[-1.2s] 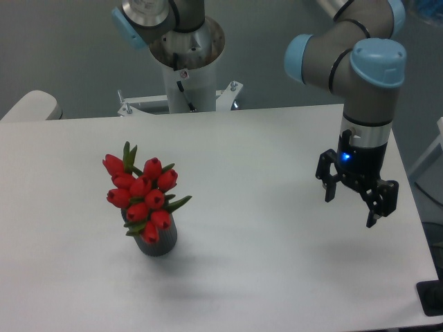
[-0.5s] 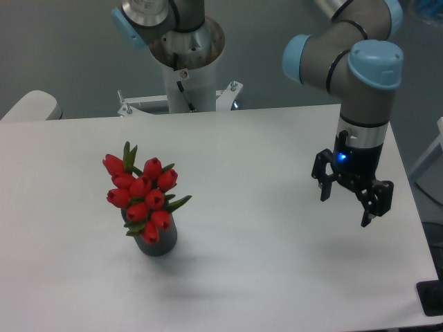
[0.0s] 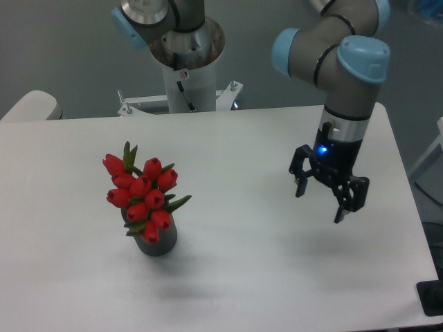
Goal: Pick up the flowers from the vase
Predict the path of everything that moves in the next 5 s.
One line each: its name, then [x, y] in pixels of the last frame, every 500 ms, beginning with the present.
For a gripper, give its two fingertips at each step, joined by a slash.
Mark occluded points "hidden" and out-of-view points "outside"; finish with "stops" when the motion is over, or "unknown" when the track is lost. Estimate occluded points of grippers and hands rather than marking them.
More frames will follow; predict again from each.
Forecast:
red tulip bouquet: [143, 196] [143, 196] [143, 196] [143, 196] [143, 196] [143, 196] [136, 195] [130, 195] [130, 196] [134, 193] [139, 189]
gripper: [338, 220]/[302, 197] [296, 222]/[258, 198] [246, 211]/[212, 185] [185, 197]/[155, 167] [162, 205]/[135, 173] [160, 214]/[133, 181] [147, 216]/[125, 186] [145, 211]/[133, 196] [145, 208]/[138, 199] [143, 205]/[139, 201] [146, 201]/[143, 196]

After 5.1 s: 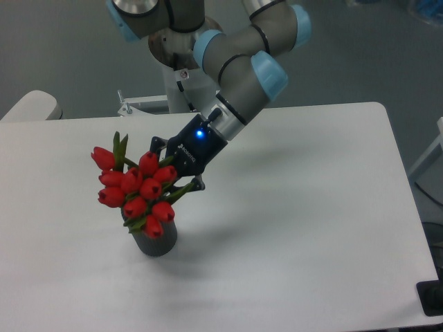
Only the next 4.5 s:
red tulip bouquet: [140, 189] [149, 173] [162, 164] [178, 157] [187, 148] [196, 137] [243, 148] [302, 168] [306, 181] [308, 188]
gripper: [148, 200]/[144, 196] [151, 188]/[147, 184] [162, 183]/[157, 178] [168, 180]/[164, 176] [181, 173]/[177, 169] [177, 161]/[173, 158] [212, 157]/[208, 155] [284, 189]/[280, 187] [299, 206]/[295, 204] [296, 208]/[292, 206]

